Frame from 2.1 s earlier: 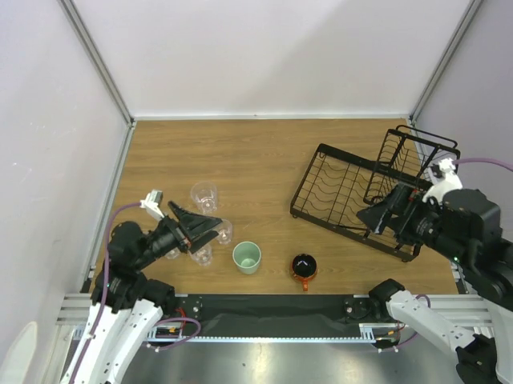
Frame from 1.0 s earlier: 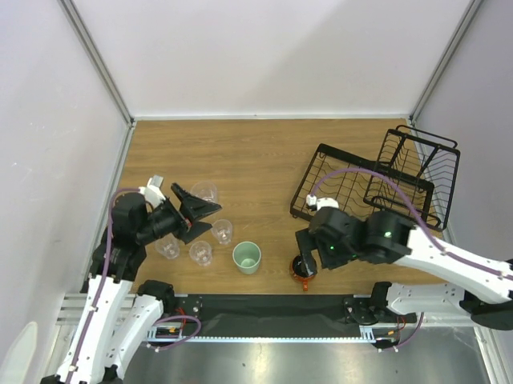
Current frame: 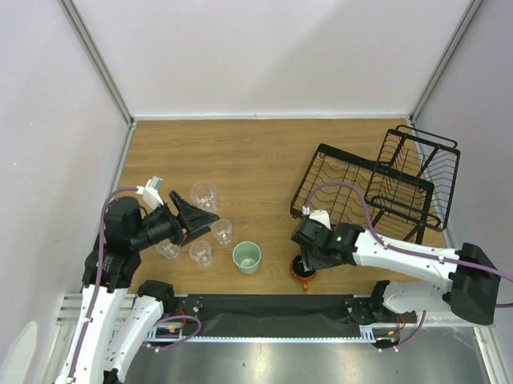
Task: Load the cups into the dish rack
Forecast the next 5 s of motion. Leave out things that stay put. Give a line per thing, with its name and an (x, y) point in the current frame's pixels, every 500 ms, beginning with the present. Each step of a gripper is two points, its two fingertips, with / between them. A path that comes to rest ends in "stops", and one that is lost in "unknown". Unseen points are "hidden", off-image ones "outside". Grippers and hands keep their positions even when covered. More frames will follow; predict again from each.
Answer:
orange mug: (304, 269) (297, 250) (290, 228) (301, 201) (323, 191) (342, 185) (347, 186) (341, 178) (315, 154) (325, 162) (348, 186)
robot's left gripper: (210, 227)/(218, 216) (210, 230)/(218, 219) (214, 218)/(221, 209) (263, 196)/(270, 198) (297, 197)/(300, 204) (329, 206)/(331, 207) (344, 210)/(345, 209) (347, 208)/(347, 208) (312, 167)/(313, 167) (315, 183)/(316, 183) (341, 200)/(342, 200)
robot's right gripper: (308, 265)/(322, 262) (310, 267)/(315, 266) (304, 258)/(306, 258) (322, 191)/(323, 192) (335, 184)/(335, 185) (340, 183)/(340, 184) (343, 184)/(344, 184) (343, 180)/(345, 181) (350, 193)/(357, 196) (364, 167)/(365, 168) (363, 175)/(365, 176)

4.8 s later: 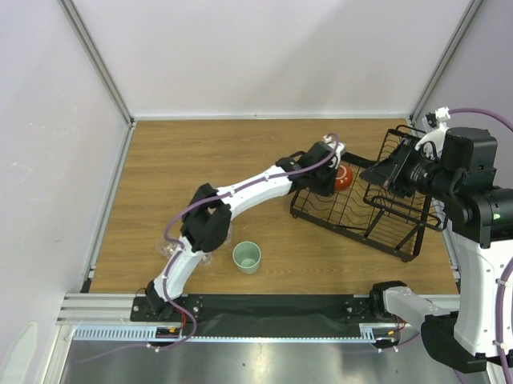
orange mug: (340, 177) (362, 203) (368, 206) (368, 206) (368, 206) (368, 206) (368, 208) stops
robot's left gripper: (331, 192)/(333, 192) (352, 215)/(353, 216) (358, 219)/(359, 219) (357, 217)/(364, 221) (358, 217)/(366, 222) (362, 219)/(363, 220) (365, 221)/(366, 223) (362, 219)/(370, 225) (342, 215)/(353, 223) (333, 206)/(345, 215) (291, 193)/(311, 202)
robot's right gripper: (362, 174)/(363, 175) (365, 179)/(366, 180) (366, 183)/(367, 184) (365, 185)/(367, 186) (365, 185)/(367, 186) (365, 185)/(367, 186) (364, 186)/(367, 187) (364, 188)/(366, 189) (362, 188)/(365, 189) (361, 188)/(365, 190) (347, 191)/(363, 197)

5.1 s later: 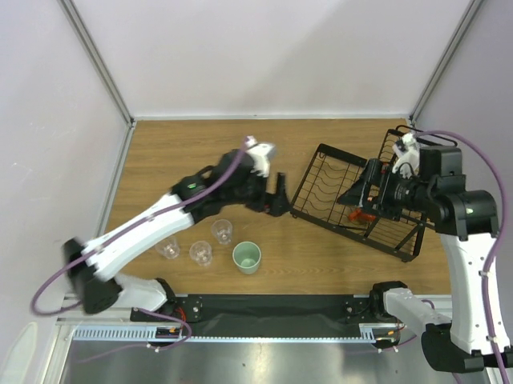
pale green cup: (247, 257) (247, 257) (247, 257) (247, 257) (247, 257) (245, 255) (248, 246) (280, 207) (296, 202) (300, 211) (303, 199)
robot's left gripper: (267, 198)/(291, 206) (206, 228)/(233, 227) (210, 244)/(235, 242) (209, 241)/(231, 239) (188, 230)/(209, 226) (186, 233)/(207, 227) (191, 222)/(215, 216) (220, 205)/(241, 199) (260, 196)/(265, 192) (276, 198)/(273, 196) (279, 198)/(272, 192)
robot's right gripper: (339, 200)/(362, 209) (319, 219)/(340, 226) (292, 227)/(315, 233) (286, 226)/(306, 231) (257, 247)/(277, 245) (255, 251)/(267, 249) (257, 249)/(257, 249) (293, 208)/(293, 208) (316, 203)/(316, 203) (318, 208)/(318, 208) (319, 196)/(319, 196)

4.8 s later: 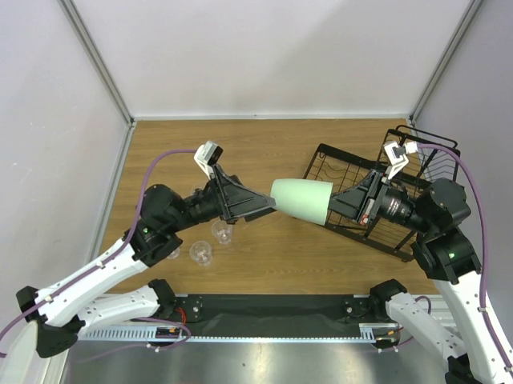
pale green cup: (302, 201) (303, 197) (301, 199) (304, 200) (307, 169) (320, 162) (322, 165) (319, 169) stops
robot's left gripper: (281, 204)/(275, 199) (287, 198)/(282, 190) (291, 195)/(286, 188) (293, 195)/(290, 189) (289, 163)/(299, 160) (306, 154)/(324, 154) (313, 157)/(331, 160) (311, 160)/(328, 165) (313, 161)/(329, 167) (312, 161)/(329, 167) (312, 160)/(335, 169)
robot's right gripper: (319, 198)/(319, 198) (319, 195)/(319, 195) (317, 198)/(317, 198) (316, 199)/(318, 197) (338, 197)/(356, 204) (372, 197)/(396, 212) (400, 177)/(427, 194) (397, 175)/(426, 192) (387, 177)/(418, 190) stops

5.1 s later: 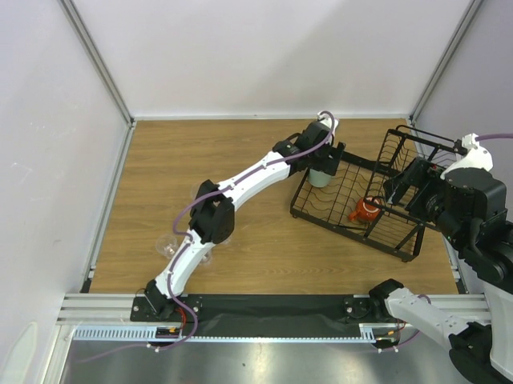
large clear glass: (204, 198) (204, 198) (204, 198) (204, 198) (204, 198) (203, 198) (224, 166) (273, 128) (313, 138) (329, 142) (328, 142)
robot's left gripper: (313, 159)/(336, 167) (297, 138)/(322, 145) (217, 168)/(241, 170) (203, 179)/(226, 182) (205, 190)/(219, 192) (213, 198)/(213, 198) (226, 168)/(226, 168) (272, 119)/(272, 118) (313, 134)/(313, 134) (319, 134)/(319, 134) (319, 132)/(318, 132)
robot's right gripper: (386, 181)/(417, 193) (369, 192)/(400, 201) (339, 185)/(367, 192) (340, 182)/(367, 191) (340, 182)/(368, 189) (340, 181)/(368, 188) (333, 180)/(361, 187) (329, 172)/(352, 176) (330, 159)/(353, 163) (335, 147)/(359, 153) (333, 141)/(354, 149)

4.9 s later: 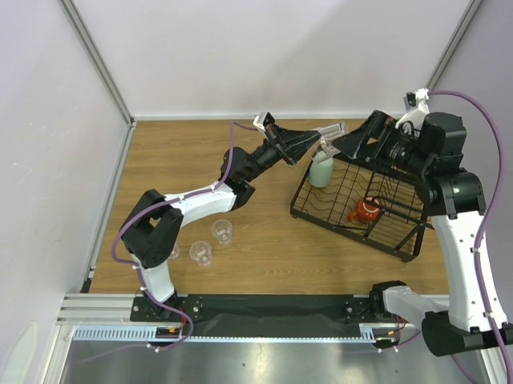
large clear glass: (328, 142) (327, 142) (331, 146) (332, 148) (328, 148) (299, 155) (317, 188) (318, 194) (313, 198) stops
robot's left gripper: (319, 132)/(318, 132) (317, 132)/(316, 131) (319, 134)/(319, 134) (322, 136)/(321, 136) (320, 148)/(309, 133) (252, 137)/(255, 122) (202, 179)/(221, 161) (197, 183)/(216, 166) (202, 185)/(221, 168) (203, 188)/(223, 172) (208, 199)/(228, 189)
robot's right gripper: (335, 141)/(356, 149) (330, 138)/(349, 147) (328, 133)/(345, 142) (326, 133)/(342, 142) (327, 137)/(340, 145) (292, 142)/(314, 145) (310, 178)/(333, 178) (309, 182)/(330, 181) (303, 189)/(324, 188) (301, 191)/(324, 190) (300, 182)/(328, 181)

